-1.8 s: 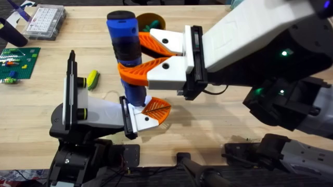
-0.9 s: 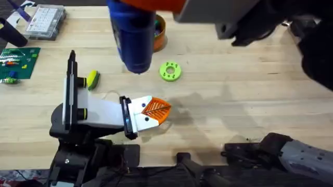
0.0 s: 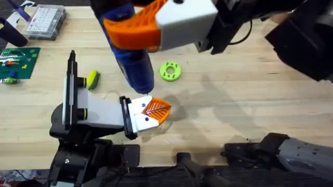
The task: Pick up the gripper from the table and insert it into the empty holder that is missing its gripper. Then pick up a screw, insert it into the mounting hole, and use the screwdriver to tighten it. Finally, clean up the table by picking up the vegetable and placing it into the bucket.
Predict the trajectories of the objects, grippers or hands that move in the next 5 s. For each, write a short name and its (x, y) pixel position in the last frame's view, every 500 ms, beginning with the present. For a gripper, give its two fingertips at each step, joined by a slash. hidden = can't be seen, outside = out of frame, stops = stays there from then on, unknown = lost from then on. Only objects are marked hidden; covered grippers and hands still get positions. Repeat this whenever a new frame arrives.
blue electric screwdriver: (124, 37) (124, 37) (125, 40) (127, 46) (125, 52) (124, 55) (124, 55) (125, 56) stops
right gripper: (104, 20)/(114, 0) (105, 21)/(114, 0) (113, 34)/(119, 3) (117, 45)/(122, 14) (116, 56)/(120, 25) (116, 63)/(120, 31) (117, 63)/(120, 31) (118, 65)/(121, 32) stops

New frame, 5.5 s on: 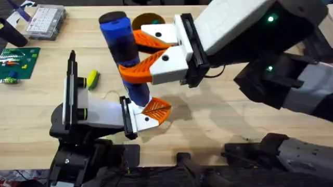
blue electric screwdriver: (126, 58) (128, 42) (130, 26) (144, 28) (193, 34) (218, 46) (220, 52) (223, 56) (226, 59) stops
left gripper: (171, 105)/(171, 108) (171, 105)/(171, 107) (171, 105)/(171, 107) (171, 105)/(171, 107) (171, 105)/(171, 107) (171, 105)/(171, 107) (171, 105)/(171, 107) (170, 103)/(170, 105) (168, 98)/(171, 106) (161, 83)/(174, 113) (147, 64)/(168, 89)
right gripper: (119, 66)/(122, 35) (115, 38)/(121, 17) (111, 10)/(121, 0) (125, 11)/(140, 0) (177, 30)/(189, 10) (202, 47)/(212, 33) (207, 55)/(214, 43) (208, 62)/(216, 47) (208, 66)/(217, 47) (206, 53)/(216, 37) (209, 30)/(216, 21)

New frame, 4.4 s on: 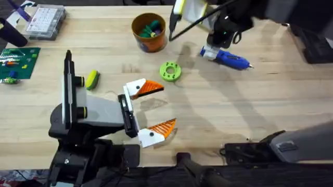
yellow and green toy corn: (93, 80) (93, 80) (93, 80) (93, 80) (93, 80) (93, 80) (93, 80) (91, 77) (89, 74) (89, 49) (92, 35)
left gripper: (164, 87)/(176, 118) (150, 68)/(169, 94) (128, 61)/(145, 79) (105, 56)/(117, 68) (82, 52)/(88, 56) (79, 65)/(97, 68) (79, 79)/(110, 81) (81, 76)/(104, 77) (83, 73)/(98, 74) (84, 46)/(96, 49) (86, 31)/(99, 34)
right gripper: (205, 58)/(216, 41) (208, 34)/(216, 24) (213, 34)/(220, 26) (219, 40)/(225, 31) (224, 46)/(229, 37) (224, 46)/(230, 38) (225, 47)/(230, 38) (225, 48)/(230, 39) (225, 48)/(230, 40) (224, 45)/(229, 37) (224, 44)/(229, 35)

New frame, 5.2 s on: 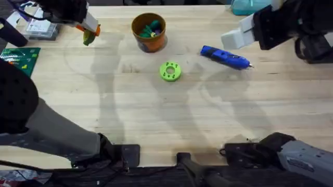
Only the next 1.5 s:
yellow and green toy corn: (91, 35) (93, 37) (108, 42) (123, 47)
left gripper: (85, 32)/(98, 34) (87, 34)/(100, 36) (92, 39)/(103, 38) (98, 45)/(106, 40)
right gripper: (224, 44)/(229, 35) (223, 45)/(228, 36) (230, 46)/(248, 38) (238, 48)/(269, 40)

